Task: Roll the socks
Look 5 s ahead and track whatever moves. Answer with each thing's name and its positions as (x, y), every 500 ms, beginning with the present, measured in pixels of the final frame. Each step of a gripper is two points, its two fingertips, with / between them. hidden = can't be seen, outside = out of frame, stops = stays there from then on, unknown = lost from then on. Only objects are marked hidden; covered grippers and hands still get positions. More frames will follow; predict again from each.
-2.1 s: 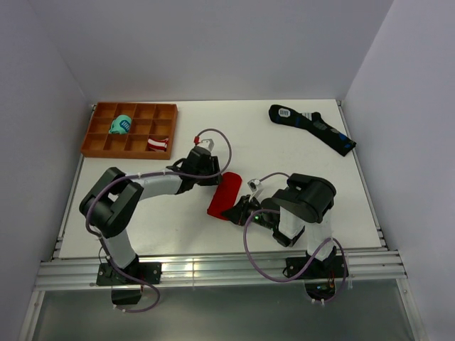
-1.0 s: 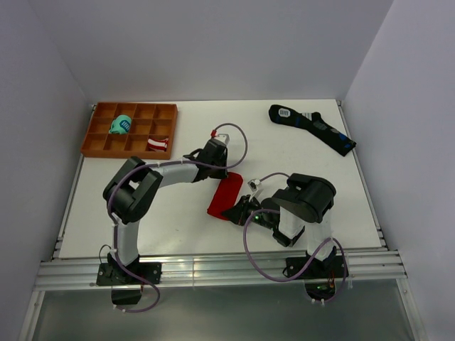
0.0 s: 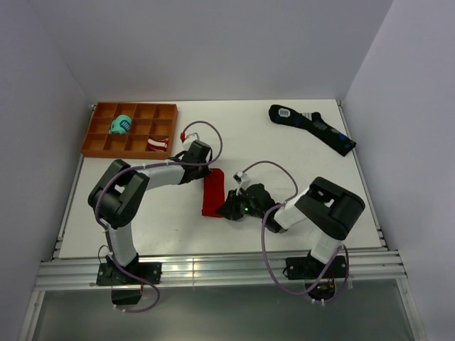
robot's left gripper: (205, 171)/(205, 171) (200, 172)/(200, 172) (198, 173)/(198, 173) (191, 178)/(196, 175) (184, 198)/(194, 194) (201, 214)/(209, 212) (203, 221)/(211, 219) (206, 221)/(214, 218) (210, 220)/(217, 216) (213, 219)/(216, 217) (215, 219)/(217, 217)
robot's right gripper: (217, 212)/(218, 211) (218, 210)/(219, 210) (220, 210)/(221, 210) (220, 215)/(221, 215) (222, 218)/(223, 219) stops

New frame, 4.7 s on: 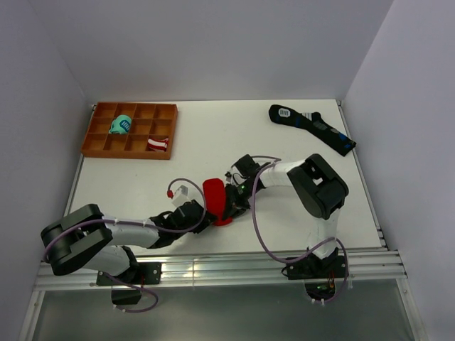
robot's left gripper: (214, 219)/(216, 217) (215, 219)/(217, 218) (208, 222)/(210, 220) (209, 223)/(211, 222) (204, 223)/(206, 221) (203, 223)/(205, 221) (202, 223)/(205, 222) (202, 223)/(205, 222) (202, 223)/(204, 222) (199, 224)/(202, 221) (190, 216)/(197, 211)
robot's right gripper: (223, 221)/(225, 221) (222, 213)/(227, 213) (223, 203)/(229, 202) (214, 211)/(219, 206) (211, 219)/(216, 214) (209, 223)/(214, 218) (210, 227)/(215, 222) stops

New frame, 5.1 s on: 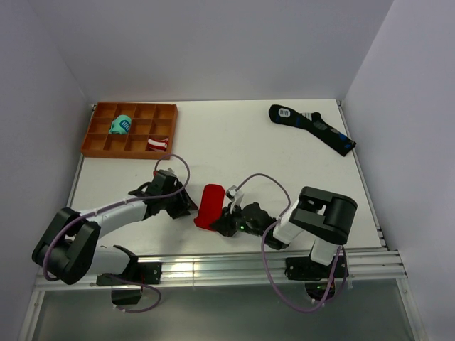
robot's left gripper: (189, 212)/(196, 207) (187, 210)/(194, 205) (188, 216)/(196, 212) (190, 217)/(198, 214) (194, 221)/(202, 219) (196, 222)/(204, 221) (198, 222)/(206, 221) (199, 221)/(208, 219) (202, 222)/(207, 220) (204, 222)/(206, 221) (206, 226)/(209, 225)
robot's right gripper: (211, 225)/(212, 224) (211, 225)/(212, 224) (213, 223)/(214, 223) (215, 222)/(216, 222) (217, 223)/(218, 223) (217, 223)/(218, 223) (217, 223)/(218, 223) (216, 224)/(217, 223) (216, 224)/(217, 224) (216, 223)/(218, 223) (218, 222)/(222, 221)

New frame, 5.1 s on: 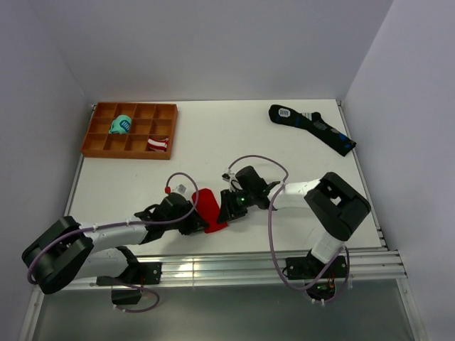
red sock: (209, 211) (206, 216) stops
robot's left gripper: (206, 227)/(208, 225) (200, 233)/(202, 231) (197, 234)/(199, 232) (194, 234)/(196, 232) (193, 233)/(195, 231) (193, 233)/(195, 231) (193, 233)/(195, 231) (193, 231)/(195, 230) (193, 230)/(195, 228) (195, 226)/(196, 225) (186, 220)/(193, 214)
robot's right gripper: (218, 221)/(222, 220) (220, 211)/(226, 208) (207, 226)/(211, 220) (202, 233)/(207, 227) (201, 236)/(206, 229) (200, 238)/(204, 231) (200, 238)/(205, 231) (201, 238)/(206, 232) (204, 235)/(205, 234) (210, 232)/(210, 232) (206, 232)/(206, 232)

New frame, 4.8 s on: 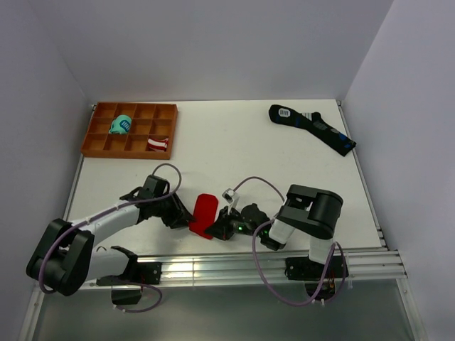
robot's left gripper: (189, 223)/(194, 219) (183, 213)/(191, 208) (181, 220)/(189, 217) (182, 219)/(190, 216) (186, 220)/(194, 217) (189, 218)/(193, 216) (193, 212)/(193, 212) (191, 213)/(193, 212) (184, 212)/(191, 208) (185, 221)/(194, 217) (186, 227)/(196, 223)

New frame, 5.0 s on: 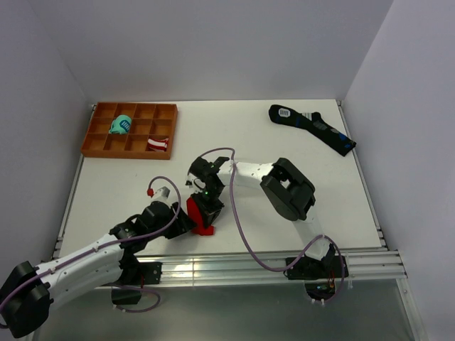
red sock: (200, 216) (200, 216) (199, 217) (200, 217) (201, 216) (202, 216) (203, 216) (203, 216) (204, 215) (208, 214) (211, 214)
robot's left gripper: (186, 227)/(196, 223) (188, 228)/(196, 224) (192, 226)/(193, 226) (192, 227)/(193, 226) (192, 227)/(194, 226) (194, 227)/(195, 227) (195, 227)/(196, 227) (194, 228)/(196, 227) (195, 228)/(196, 227) (200, 227)/(202, 226) (201, 227)/(202, 226)
robot's right gripper: (206, 228)/(206, 228) (206, 229)/(206, 229) (205, 229)/(206, 229) (205, 226)/(210, 224) (209, 204)/(217, 202) (205, 200)/(213, 198) (202, 202)/(209, 201) (206, 202)/(206, 202) (210, 202)/(210, 201) (207, 199)/(215, 198) (217, 195)/(228, 193)

